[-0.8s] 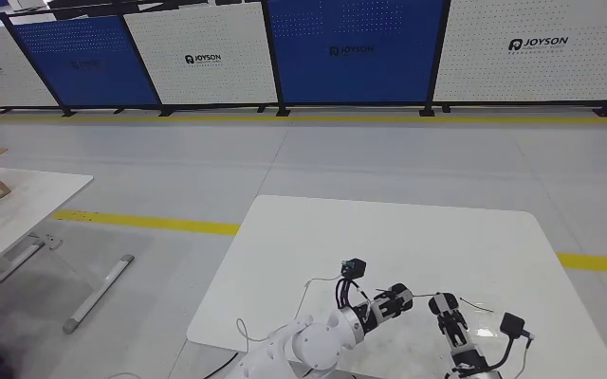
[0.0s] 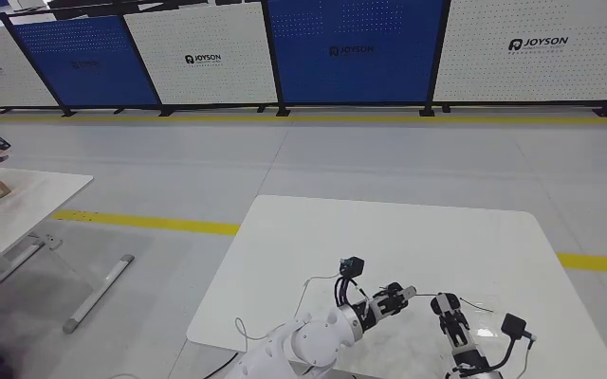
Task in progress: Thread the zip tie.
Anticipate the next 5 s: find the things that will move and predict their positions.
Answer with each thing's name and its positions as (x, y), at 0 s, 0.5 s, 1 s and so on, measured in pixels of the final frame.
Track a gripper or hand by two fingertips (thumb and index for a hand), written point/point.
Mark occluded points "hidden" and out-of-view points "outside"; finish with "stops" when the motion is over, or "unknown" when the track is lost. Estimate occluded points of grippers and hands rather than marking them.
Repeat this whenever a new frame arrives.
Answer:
black zip tie: (415, 294) (416, 293) (417, 297) (413, 287) (408, 278) (407, 276) (408, 278) (411, 281) (415, 286) (420, 291) (423, 294)
robot's left gripper: (406, 289)/(418, 287) (409, 287)/(410, 287) (413, 292)/(414, 292) (406, 279)/(407, 278) (398, 270)/(398, 269) (397, 272)/(397, 271) (400, 274)/(400, 274) (402, 277)/(402, 276) (409, 282)/(409, 282) (415, 290)/(415, 289) (415, 291)/(415, 290)
robot's right gripper: (438, 292)/(438, 292) (439, 292)/(439, 292) (433, 293)/(434, 293) (431, 291)/(438, 299) (439, 295)/(447, 306) (420, 300)/(453, 303) (410, 302)/(452, 303) (405, 303)/(450, 301) (403, 298)/(435, 295) (405, 297)/(426, 294) (411, 296)/(426, 294)

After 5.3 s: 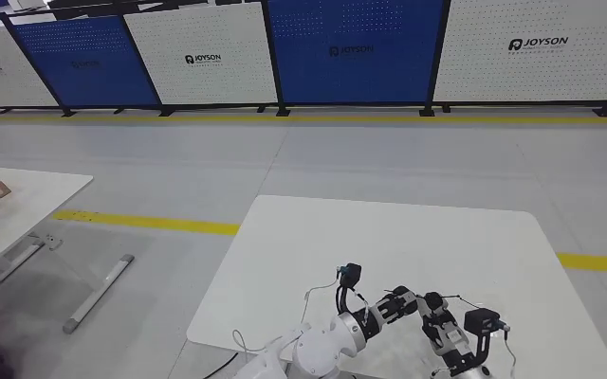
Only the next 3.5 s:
black zip tie: (422, 295) (423, 297) (422, 297) (421, 298) (414, 300) (406, 300) (386, 291) (366, 281)
robot's left gripper: (416, 292)/(416, 291) (417, 293)/(417, 293) (419, 292)/(420, 292) (422, 293)/(423, 293) (423, 295)/(423, 295) (423, 297)/(423, 297) (402, 276)/(402, 276) (361, 265)/(361, 265)
robot's right gripper: (414, 295)/(426, 294) (416, 296)/(419, 295) (416, 296)/(416, 296) (414, 298)/(415, 298) (413, 298)/(413, 298) (410, 298)/(411, 298) (426, 296)/(447, 292) (500, 304)/(525, 309)

